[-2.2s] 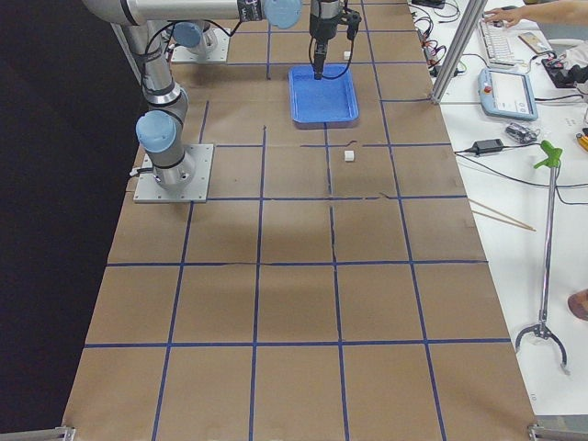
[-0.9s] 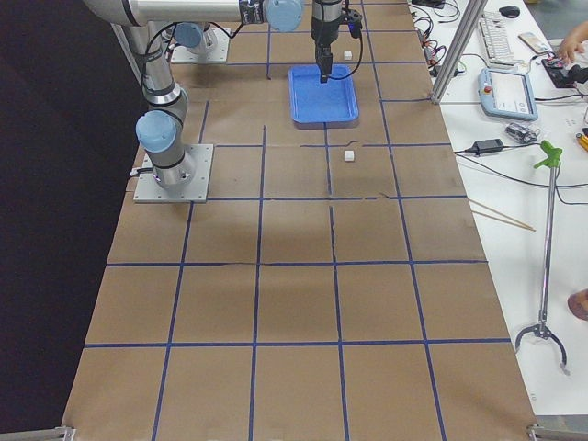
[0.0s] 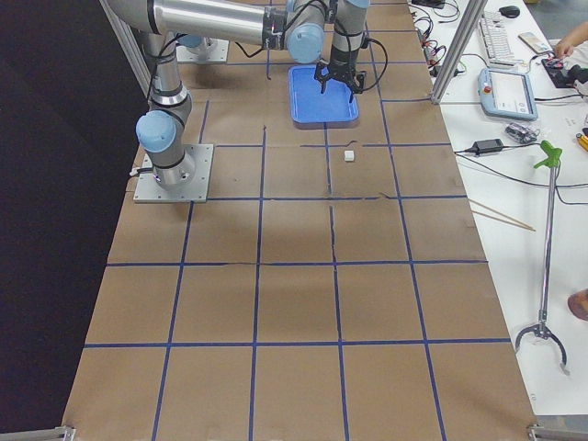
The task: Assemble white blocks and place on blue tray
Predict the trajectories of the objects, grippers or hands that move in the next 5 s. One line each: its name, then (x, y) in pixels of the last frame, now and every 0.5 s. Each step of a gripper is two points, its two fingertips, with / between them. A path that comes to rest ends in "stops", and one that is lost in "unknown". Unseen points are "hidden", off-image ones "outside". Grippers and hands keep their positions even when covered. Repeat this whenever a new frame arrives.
small white block: hidden hidden hidden hidden (347, 51) (345, 55) (341, 61) (335, 69) (330, 76) (324, 82) (319, 89)
right gripper: (322, 93)/(351, 102) (338, 113)/(368, 119) (344, 128)/(373, 131) (344, 138)/(371, 141) (344, 148)/(369, 150) (343, 153)/(364, 154) (342, 157)/(359, 157) (345, 157)/(355, 157) stops
left gripper: outside (347, 53)/(348, 59) (347, 52)/(348, 58) (348, 51)/(349, 56) (348, 49)/(349, 54) (347, 54)/(343, 58) (346, 61)/(336, 63) (341, 71)/(329, 71) (338, 77)/(323, 77) (335, 82)/(317, 82) (333, 88)/(312, 88)

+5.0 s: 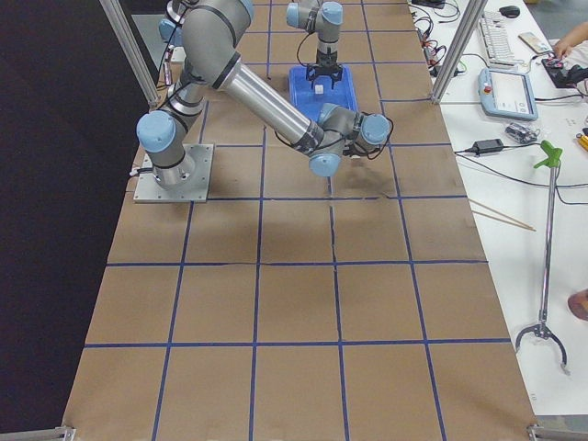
small white block: (350, 152) (350, 135) (347, 117) (338, 98) (332, 91) (328, 94) (326, 96) (323, 96) stops
right gripper: (345, 152)/(356, 152) (344, 135)/(355, 135) (341, 118)/(352, 118) (332, 99)/(343, 99) (327, 91)/(337, 91) (324, 95)/(334, 95) (321, 97)/(331, 97) (318, 97)/(329, 97) stops
left gripper: (333, 88)/(311, 88) (332, 62)/(308, 63) (331, 43)/(306, 44) outside outside outside outside outside outside outside outside

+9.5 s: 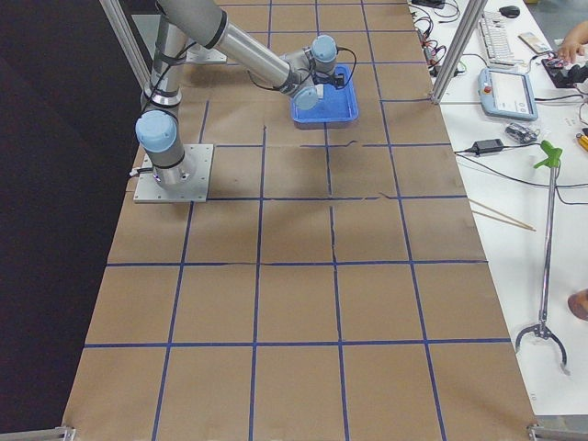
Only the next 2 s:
right gripper: (313, 88)/(336, 89) (317, 78)/(336, 87) (320, 69)/(336, 85) (318, 72)/(328, 79) (315, 76)/(319, 74)

